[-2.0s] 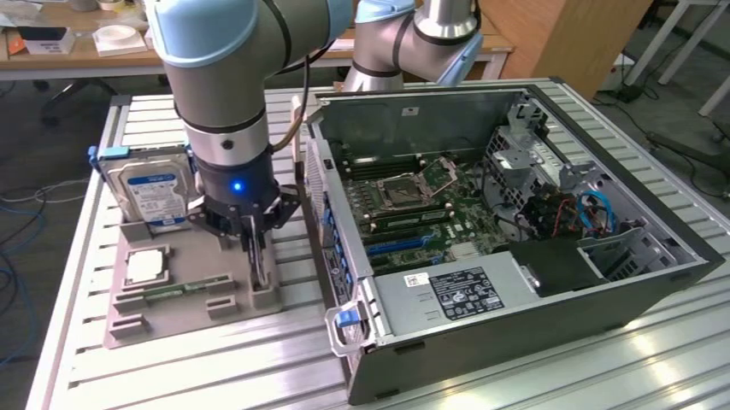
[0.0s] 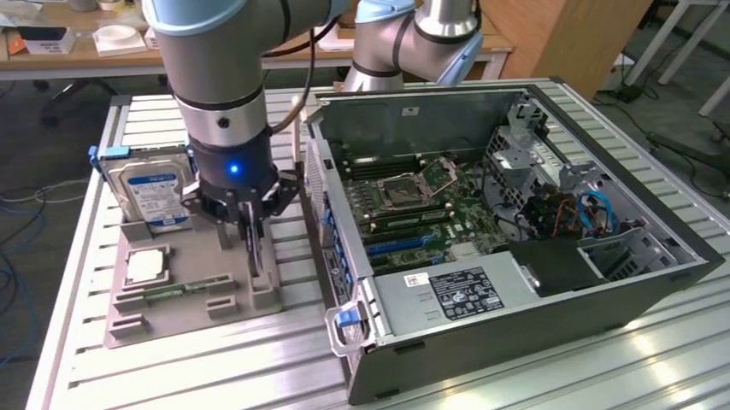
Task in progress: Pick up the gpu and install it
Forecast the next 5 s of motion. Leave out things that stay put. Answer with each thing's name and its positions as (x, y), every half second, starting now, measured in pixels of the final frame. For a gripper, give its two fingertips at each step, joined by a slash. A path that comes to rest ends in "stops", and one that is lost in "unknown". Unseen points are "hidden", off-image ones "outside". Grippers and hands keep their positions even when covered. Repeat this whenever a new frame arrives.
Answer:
graphics card: (251, 232) (250, 228) (249, 225) (249, 224) (248, 224) (248, 223) (248, 220) (246, 212) (245, 205) (244, 202) (243, 198)
gripper: (259, 234)/(246, 236) (259, 230)/(245, 232) (258, 227)/(245, 229) (258, 225)/(245, 228) (258, 229)/(245, 231) (258, 229)/(244, 231) (258, 226)/(243, 228) (257, 221)/(242, 223) (256, 214)/(241, 216) (255, 208)/(240, 210) (255, 208)/(240, 210)

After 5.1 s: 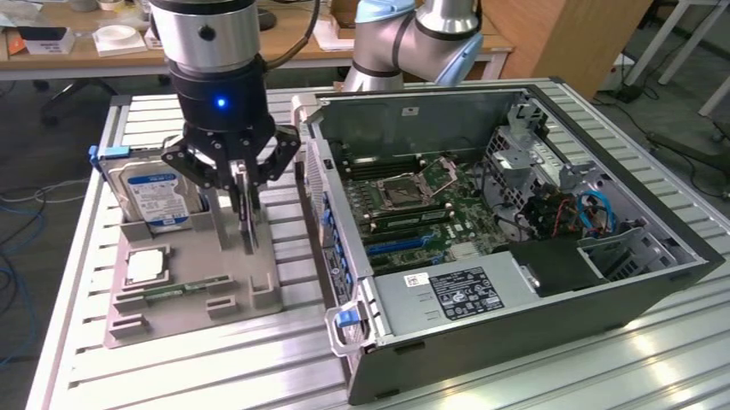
graphics card: (243, 197) (242, 192) (242, 187) (241, 183) (241, 179) (240, 175) (239, 170) (238, 164) (237, 159) (236, 154) (235, 147)
gripper: (255, 207)/(240, 210) (254, 204)/(239, 207) (254, 200)/(238, 202) (253, 196)/(237, 198) (252, 192)/(236, 194) (251, 189)/(236, 191) (251, 184)/(235, 186) (250, 180)/(234, 182) (249, 176)/(233, 178) (248, 170)/(232, 172) (247, 164)/(230, 166)

